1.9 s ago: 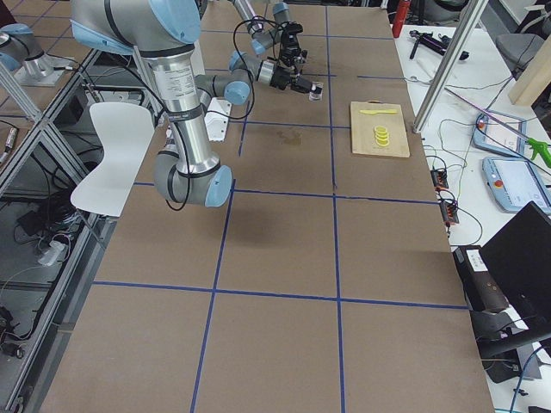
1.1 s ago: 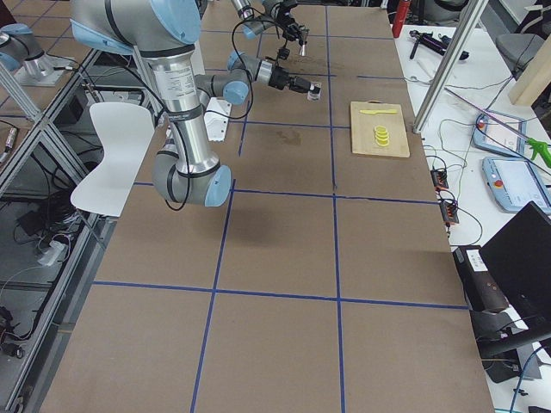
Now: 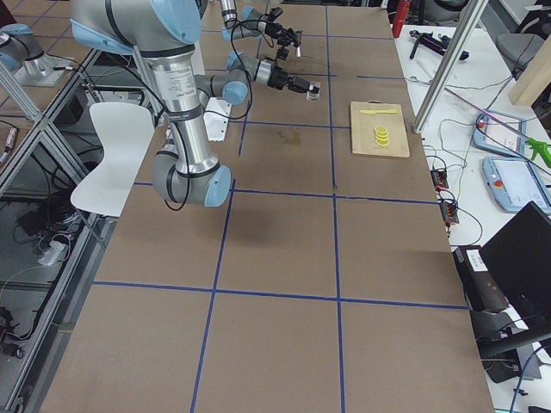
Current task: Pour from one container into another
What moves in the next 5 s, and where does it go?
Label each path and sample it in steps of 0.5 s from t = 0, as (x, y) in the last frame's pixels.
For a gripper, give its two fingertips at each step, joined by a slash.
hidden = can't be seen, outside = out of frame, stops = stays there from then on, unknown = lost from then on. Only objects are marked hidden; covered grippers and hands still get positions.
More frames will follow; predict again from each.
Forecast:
steel jigger: (298, 44) (297, 46) (296, 49) (294, 54) (293, 57) stops
robot's left gripper: (298, 46)/(297, 48) (298, 47)/(297, 49) (296, 52)/(294, 54) (294, 57)/(293, 59) (294, 60)/(293, 62) (294, 62)/(292, 63) stops

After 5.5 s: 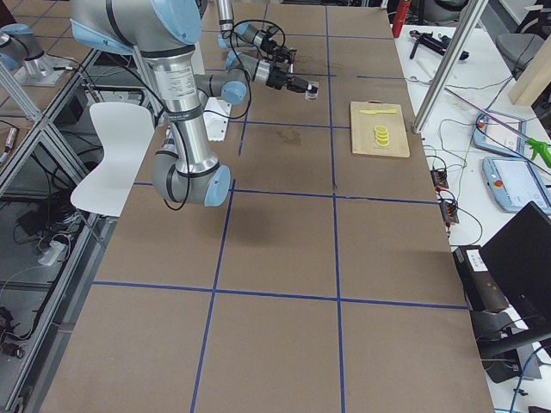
robot's left gripper: (292, 64)/(290, 66) (292, 64)/(290, 66) (292, 64)/(290, 66) (292, 64)/(290, 66) (292, 63)/(289, 66) (292, 62)/(288, 67) (294, 55)/(288, 62) (296, 48)/(290, 55) (296, 44)/(289, 51) (301, 37)/(292, 45) (316, 26)/(305, 34)

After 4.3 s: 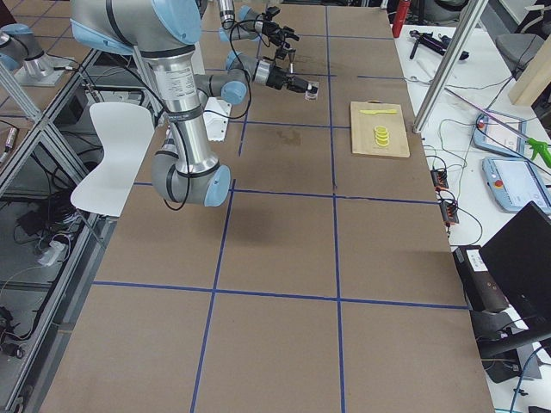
small clear glass cup: (312, 90) (312, 90) (312, 90) (312, 90) (311, 90) (311, 90) (311, 90) (311, 94) (310, 99) (309, 116) (305, 146)
robot's left gripper: (297, 42)/(288, 49) (309, 31)/(299, 39) (322, 18)/(312, 28) outside/(318, 11) outside/(318, 2) outside/(310, 3) outside/(296, 5) stops
robot's right gripper: (314, 94)/(316, 92) (313, 93)/(316, 92) (313, 94)/(316, 92) (313, 94)/(316, 92) (313, 94)/(316, 92) (313, 93)/(316, 91) (313, 93)/(316, 91) (313, 93)/(316, 91) (313, 96)/(315, 95) (311, 113)/(314, 115) (308, 143)/(311, 148)

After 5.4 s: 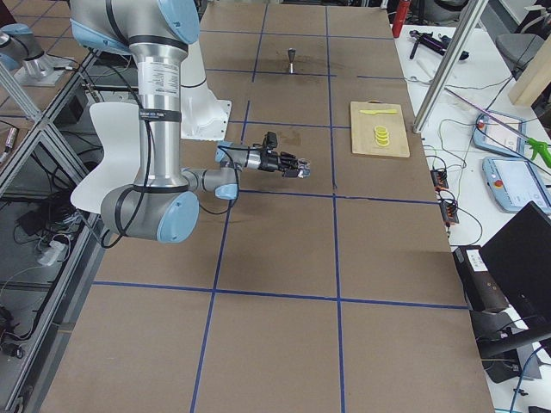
small clear glass cup: (303, 169) (299, 180) (295, 184) (290, 187) (286, 190) (285, 192) stops
robot's right gripper: (307, 165)/(309, 172) (303, 177)/(304, 185) (300, 184)/(301, 193) (296, 187)/(296, 196) (291, 187)/(291, 197) (289, 189)/(289, 199) (287, 189)/(288, 199) (286, 187)/(287, 199) (285, 183)/(285, 201) (287, 180)/(287, 197) (290, 165)/(290, 182)

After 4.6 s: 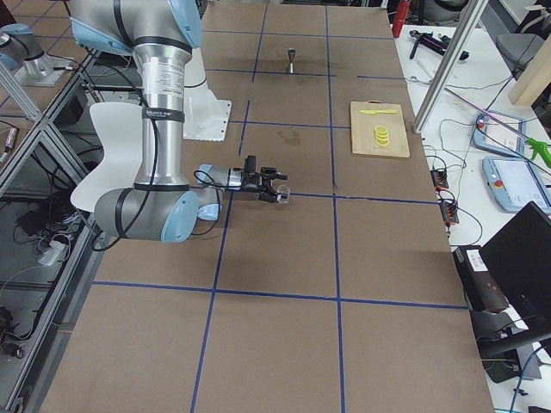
robot's right gripper: (287, 179)/(287, 196) (291, 164)/(292, 181) (317, 168)/(319, 185) (340, 195)/(345, 214) (336, 224)/(344, 248) (309, 261)/(316, 289) (283, 296)/(286, 325) (283, 282)/(287, 311) (284, 265)/(288, 295) (278, 272)/(284, 302) (276, 274)/(282, 304)

